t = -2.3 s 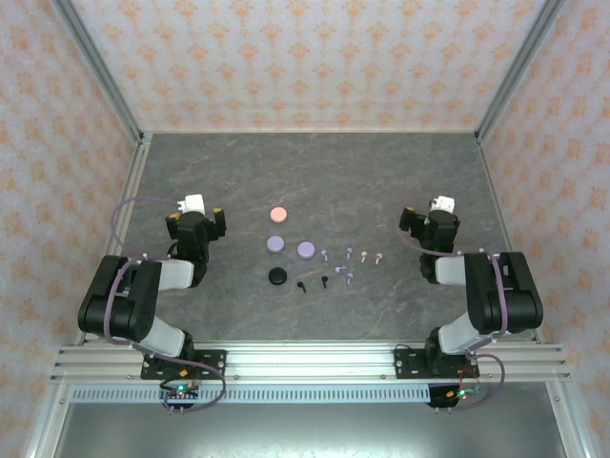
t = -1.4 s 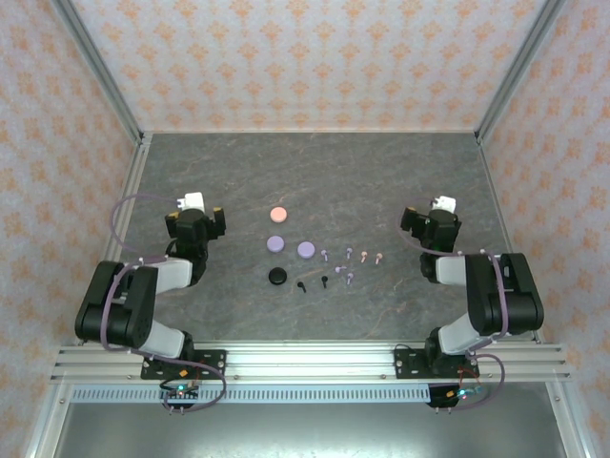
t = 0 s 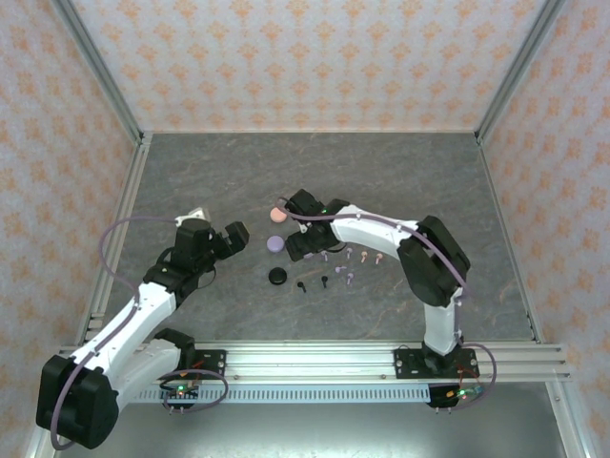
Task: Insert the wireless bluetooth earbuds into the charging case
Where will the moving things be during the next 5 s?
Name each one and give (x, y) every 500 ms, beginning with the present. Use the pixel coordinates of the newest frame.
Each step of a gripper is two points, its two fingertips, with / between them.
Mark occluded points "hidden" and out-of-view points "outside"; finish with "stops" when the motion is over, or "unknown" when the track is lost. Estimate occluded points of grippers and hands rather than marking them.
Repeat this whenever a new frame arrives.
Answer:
purple charging case: (306, 250) hidden hidden hidden hidden hidden hidden (311, 224) (307, 219) (309, 227) (311, 229)
robot's left gripper: (213, 242)/(241, 229) (210, 245)/(239, 231) (213, 244)/(242, 231) (247, 218)/(272, 212) (282, 220)/(301, 217) (301, 224)/(315, 222) (310, 224)/(315, 223) (307, 217)/(310, 218) (302, 217)/(304, 220) (303, 226)/(305, 231) (306, 229)/(307, 233)
robot's right gripper: (297, 252)/(321, 242) (298, 254)/(317, 245) (304, 254)/(317, 247) (310, 231)/(322, 221) (311, 229)/(321, 215) (309, 228)/(318, 214) (308, 228)/(318, 213) (311, 241)/(332, 214) (325, 245)/(341, 219) (318, 241)/(326, 215) (314, 242)/(317, 226)

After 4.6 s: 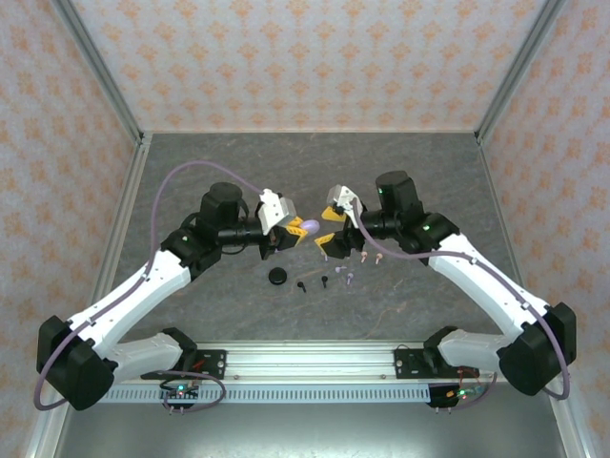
robot's left gripper: (304, 226)/(306, 231) (306, 230)/(308, 235) (307, 233)/(308, 240) (307, 231)/(310, 243) (309, 237)/(310, 243) (309, 235)/(311, 244) (310, 237)/(311, 242) (310, 237)/(311, 242) (309, 235)/(310, 240) (309, 236)/(310, 240) (301, 237)/(303, 242)
robot's right gripper: (317, 241)/(323, 218) (314, 241)/(316, 226) (315, 239)/(315, 233) (315, 238)/(316, 232) (314, 239)/(315, 233) (314, 241)/(315, 234) (316, 242)/(319, 227) (315, 241)/(322, 218) (316, 236)/(324, 214) (321, 225)/(332, 204) (347, 209)/(369, 196)

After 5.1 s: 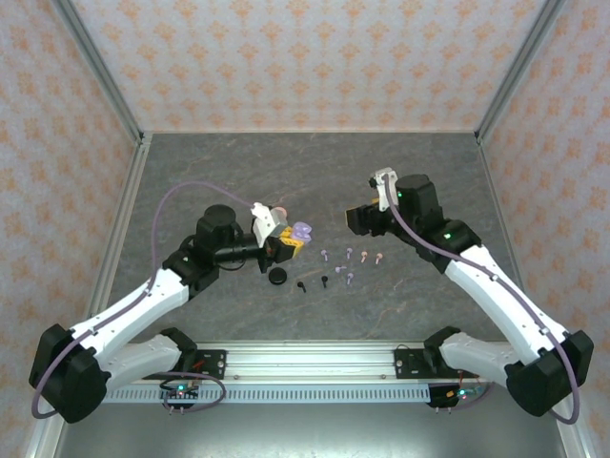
purple charging case: (301, 233) (296, 230) (294, 230) (295, 229) (298, 226) (302, 224) (310, 220) stops
robot's left gripper: (300, 238)/(302, 242) (296, 236)/(298, 240) (294, 236)/(296, 240) (294, 236)/(296, 240) (293, 234)/(295, 238) (299, 228)/(302, 232) (312, 225)/(314, 229) (315, 225)/(317, 230) stops
robot's right gripper: (350, 212)/(373, 203) (342, 246)/(359, 245) (320, 251)/(332, 249) (320, 253)/(328, 252) (324, 249)/(329, 248) (333, 197)/(337, 196) (320, 203)/(323, 201) (312, 209)/(315, 207) (311, 212)/(314, 210) stops

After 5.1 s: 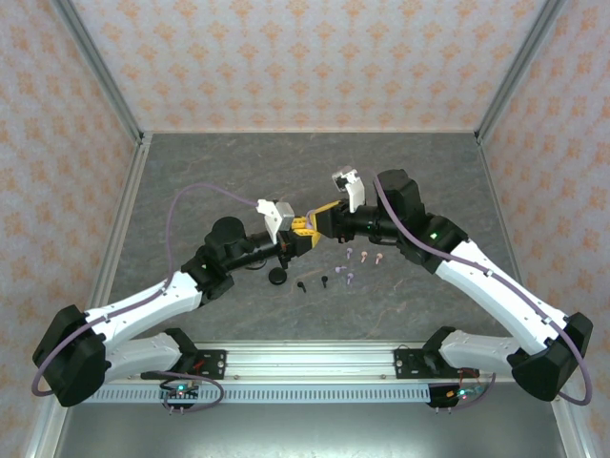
purple charging case: (315, 220) (315, 219) (305, 219) (295, 227) (293, 227) (293, 228) (294, 228) (299, 226) (304, 221) (307, 217) (310, 212)
purple earbud: hidden hidden (301, 222) (291, 230) (289, 230) (289, 231) (290, 231) (296, 228) (301, 223) (304, 219) (307, 214)
robot's left gripper: (317, 226)/(320, 230) (317, 225)/(319, 229) (306, 224)/(309, 228) (293, 232)/(296, 236) (293, 233)/(296, 237) (293, 233)/(297, 237) (294, 234)/(297, 238) (298, 234)/(301, 238) (310, 222)/(313, 226) (312, 217)/(315, 220) (312, 216)/(316, 219)
robot's right gripper: (311, 217)/(316, 214) (309, 218)/(317, 212) (339, 199)/(355, 196) (343, 237)/(357, 237) (344, 253)/(356, 252) (343, 252)/(354, 250) (345, 251)/(349, 250) (347, 225)/(351, 225) (344, 192)/(348, 192) (328, 194)/(332, 194) (321, 196)/(324, 197)

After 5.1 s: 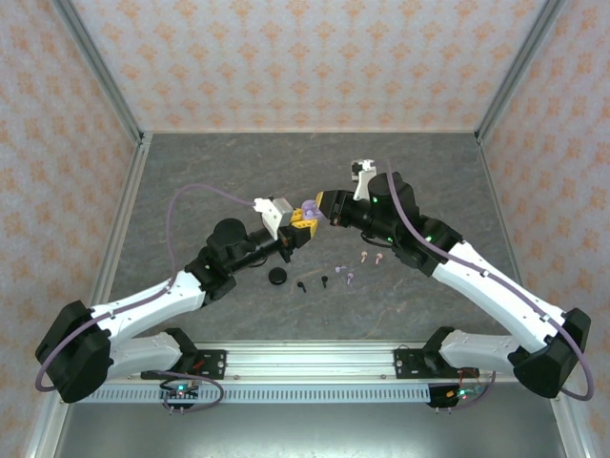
purple charging case: (311, 211) (310, 211) (310, 211) (310, 211) (310, 209) (310, 218) (313, 220) (316, 221) (318, 217) (334, 198) hidden
robot's left gripper: (312, 216)/(316, 219) (312, 216)/(315, 220) (312, 216)/(315, 220) (312, 216)/(315, 220) (311, 215)/(314, 218) (316, 220)/(319, 225) (320, 220)/(322, 225) (322, 222)/(324, 226) (317, 218)/(320, 222) (332, 199)/(336, 200) (341, 212)/(344, 213)
robot's right gripper: (320, 197)/(324, 198) (317, 200)/(321, 201) (317, 204)/(320, 204) (314, 206)/(322, 206) (327, 193)/(352, 190) (308, 209)/(324, 203) (304, 213)/(316, 209) (315, 212)/(326, 204) (357, 196)/(389, 198) (372, 220)/(406, 227) (379, 224)/(414, 231)

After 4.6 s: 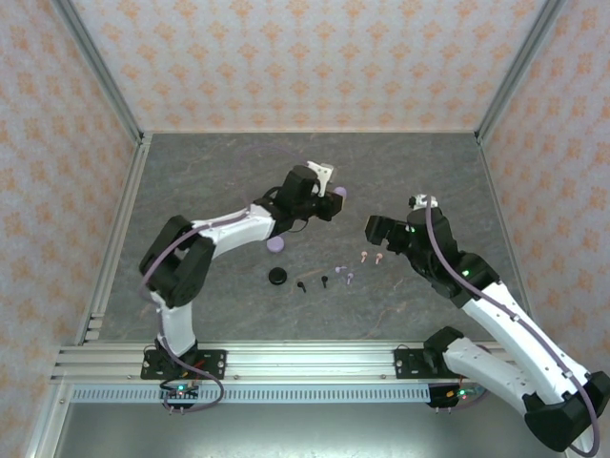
purple charging case: (338, 194) hidden hidden (335, 212) hidden hidden hidden hidden hidden hidden hidden
pink charging case: hidden hidden hidden (278, 215) (278, 215) (278, 215) (278, 215) (278, 215) hidden hidden (315, 214)
robot's left gripper: (337, 198)/(340, 200) (341, 214)/(344, 215) (336, 213)/(344, 214) (318, 200)/(331, 201) (263, 192)/(283, 191) (210, 211)/(237, 204) (191, 228)/(222, 219) (187, 229)/(219, 219) (187, 229)/(219, 219) (195, 230)/(227, 221) (228, 204)/(252, 199)
robot's right gripper: (375, 220)/(409, 227) (379, 225)/(414, 231) (379, 226)/(414, 231) (377, 226)/(412, 231) (341, 218)/(375, 212) (290, 212)/(319, 205) (268, 213)/(293, 207) (270, 218)/(290, 213) (272, 218)/(288, 214) (282, 222)/(296, 217) (309, 220)/(324, 210)

